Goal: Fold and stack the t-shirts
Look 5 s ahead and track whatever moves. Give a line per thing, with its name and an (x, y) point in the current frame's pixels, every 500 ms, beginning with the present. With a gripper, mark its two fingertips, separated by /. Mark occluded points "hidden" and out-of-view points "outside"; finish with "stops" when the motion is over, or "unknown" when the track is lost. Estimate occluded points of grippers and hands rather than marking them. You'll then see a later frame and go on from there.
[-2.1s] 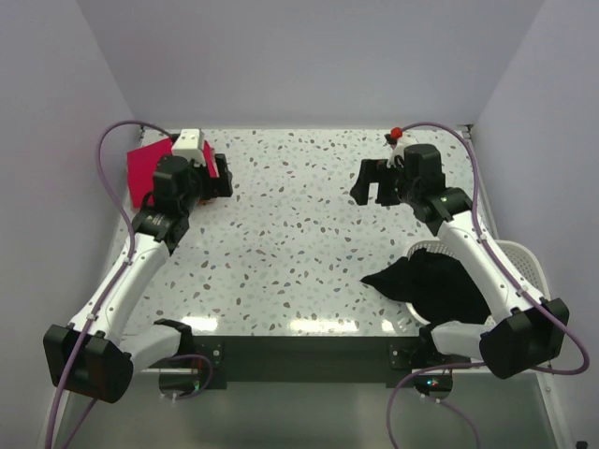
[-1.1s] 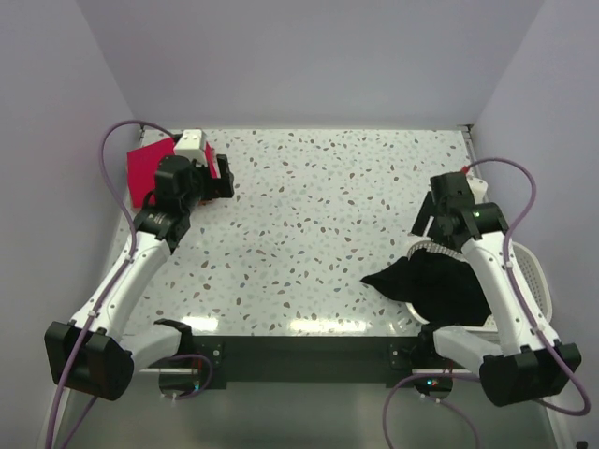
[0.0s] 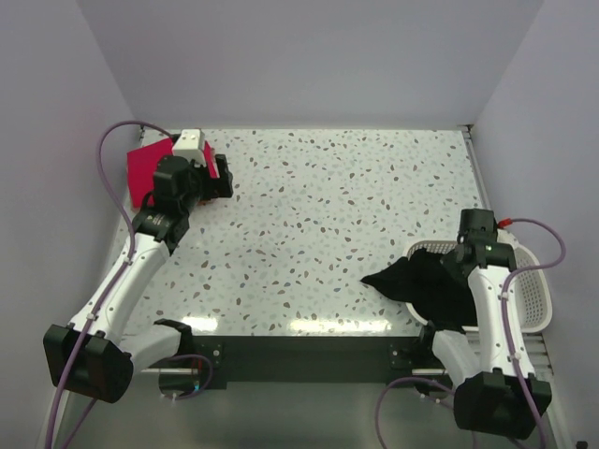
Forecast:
black t-shirt: (436, 284) (462, 264) (458, 207) (411, 168) (341, 175) (313, 193) (316, 204) (316, 204) (316, 204) (312, 203) (308, 202)
robot's left gripper: (197, 174)/(231, 174) (196, 173)/(230, 173) (194, 173)/(228, 172) (193, 173)/(227, 172) (190, 173)/(224, 172) (198, 175)/(231, 175) (238, 206)/(267, 210) (259, 234)/(284, 235) (267, 240)/(278, 240) (268, 236)/(268, 236) (231, 199)/(231, 199)
robot's right gripper: (451, 271)/(451, 271) (535, 208)/(535, 208) (533, 113)/(533, 113) (434, 60)/(435, 60) (335, 76)/(336, 76) (344, 164)/(377, 162) (324, 212)/(348, 209) (319, 216)/(342, 213) (319, 215)/(341, 211) (322, 213)/(324, 213) (357, 184)/(357, 184)

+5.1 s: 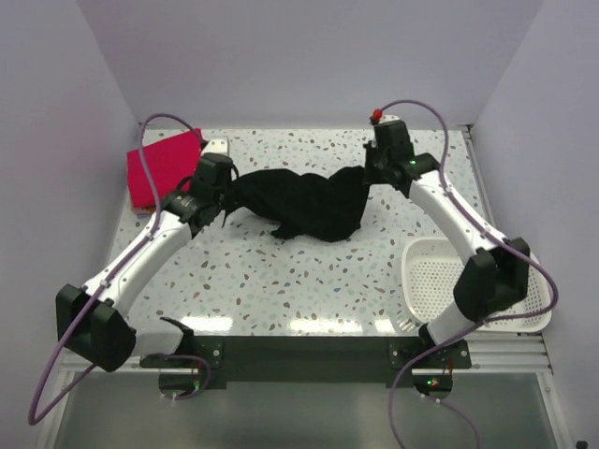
black t-shirt: (308, 202) (299, 207) (332, 202) (327, 218) (330, 214) (330, 214) (330, 214) (330, 214) (332, 215) (335, 215) (338, 215)
robot's left gripper: (224, 194)/(224, 194) (178, 182)/(178, 182) (219, 205)/(219, 205) (239, 225)/(239, 225) (242, 226)/(242, 226) (242, 227)/(242, 227) (241, 227)/(241, 227) (241, 225)/(241, 225) (226, 221)/(250, 225) (217, 246)/(238, 248) (215, 249)/(230, 249)
robot's right gripper: (367, 174)/(367, 174) (414, 146)/(414, 146) (445, 95)/(445, 95) (349, 201)/(367, 198) (325, 246)/(343, 244) (318, 256)/(332, 255) (328, 258)/(330, 258) (341, 236)/(341, 236) (384, 213)/(384, 213) (385, 213)/(385, 213) (389, 210)/(389, 210)

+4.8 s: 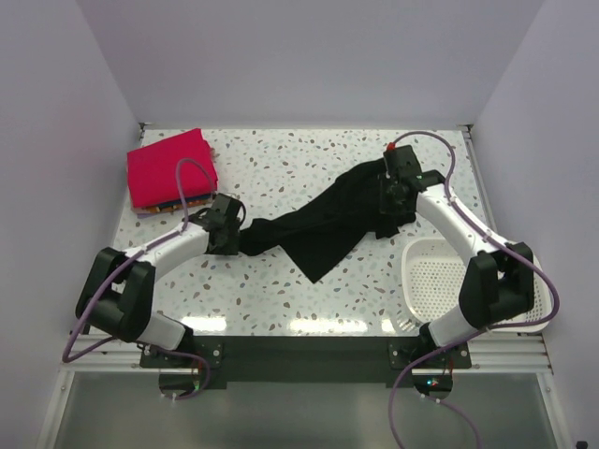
black t-shirt: (337, 215) (340, 214) (342, 214) (348, 213) (355, 211) (355, 211) (355, 211) (355, 211) (355, 211) (350, 211) (295, 205)
robot's left gripper: (214, 250)/(231, 251) (221, 248)/(228, 248) (225, 243)/(225, 243) (216, 230)/(225, 230) (224, 248)/(248, 249) (230, 255)/(250, 255) (227, 260)/(248, 260) (230, 253)/(246, 253) (241, 252)/(244, 252) (232, 220)/(232, 220) (168, 170)/(168, 170)
robot's right gripper: (387, 211)/(387, 211) (391, 210)/(391, 210) (393, 209)/(393, 209) (404, 204)/(404, 204) (410, 202)/(410, 202) (410, 202)/(410, 202) (409, 201)/(409, 201) (409, 202)/(409, 202) (409, 202)/(409, 202) (408, 198)/(408, 198) (410, 168)/(410, 168)

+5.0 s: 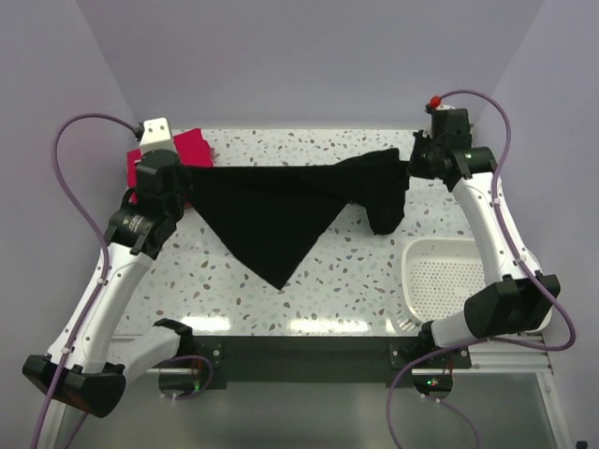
black t-shirt: (295, 205) (277, 187) (280, 190) (291, 206) (303, 223) (309, 176) (334, 188) (334, 201) (328, 210) (328, 219) (328, 222)
robot's left gripper: (170, 170)/(170, 170) (158, 149)/(158, 149) (118, 85)/(118, 85) (45, 72)/(45, 72) (165, 91)/(165, 91) (147, 91)/(147, 91) (70, 94)/(70, 94) (169, 98)/(169, 98) (189, 107)/(221, 111) (233, 159)/(266, 161) (252, 211)/(280, 211)
robot's right gripper: (411, 168)/(411, 168) (413, 137)/(413, 137) (460, 89)/(460, 89) (549, 82)/(549, 82) (429, 75)/(429, 75) (456, 70)/(456, 70) (570, 67)/(570, 67) (482, 49)/(482, 49) (377, 93)/(408, 90) (389, 119)/(424, 119) (359, 191)/(389, 190)

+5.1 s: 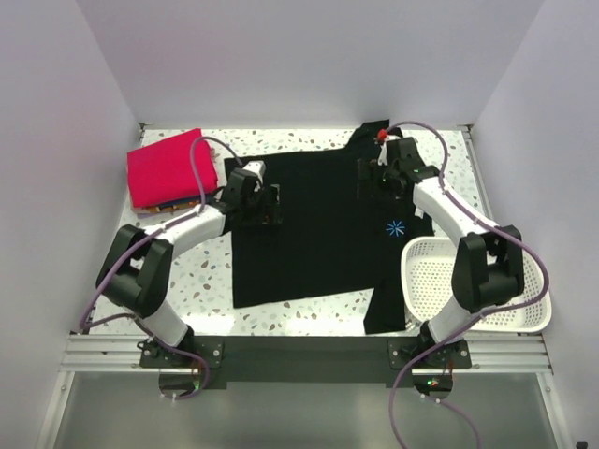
black t-shirt: (328, 222) (326, 221) (322, 213) (314, 203) (314, 202) (314, 202) (314, 199) (314, 192) stops
robot's left gripper: (253, 216)/(281, 215) (238, 218)/(265, 213) (234, 200)/(260, 196) (225, 183)/(251, 177) (221, 176)/(252, 174) (236, 231)/(264, 228) (242, 214)/(269, 211) (237, 198)/(265, 196) (189, 233)/(218, 222) (190, 240)/(211, 231) (201, 230)/(204, 229)
robot's right gripper: (357, 194)/(386, 194) (344, 210)/(370, 210) (327, 208)/(353, 209) (311, 193)/(336, 194) (311, 176)/(337, 176) (328, 214)/(355, 214) (327, 220)/(354, 220) (328, 198)/(353, 200) (332, 195)/(358, 197) (337, 197)/(364, 198) (338, 199)/(365, 200)

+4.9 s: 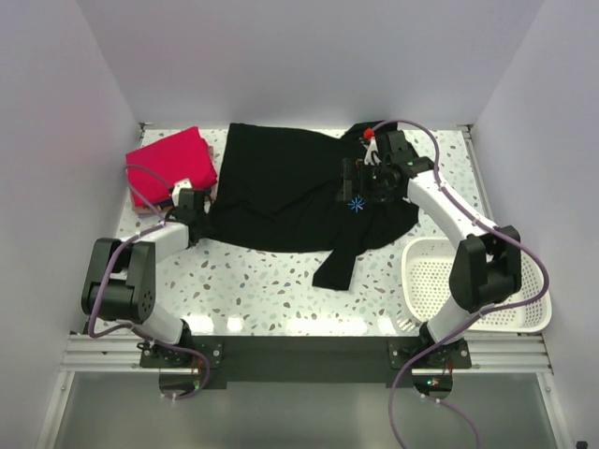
robot's left gripper: (197, 233)/(206, 229) (200, 226)/(200, 226) (179, 215)/(179, 215) (180, 214)/(180, 214) (181, 214)/(181, 214) (183, 213)/(183, 213) (186, 214)/(186, 214) stops
robot's right gripper: (338, 199)/(365, 200) (347, 216)/(375, 217) (340, 269)/(367, 267) (331, 282)/(351, 280) (323, 275)/(330, 274) (345, 265)/(345, 265) (313, 268)/(317, 266) (317, 284)/(337, 277) (333, 301)/(349, 298) (327, 303)/(337, 302) (342, 297)/(342, 297)

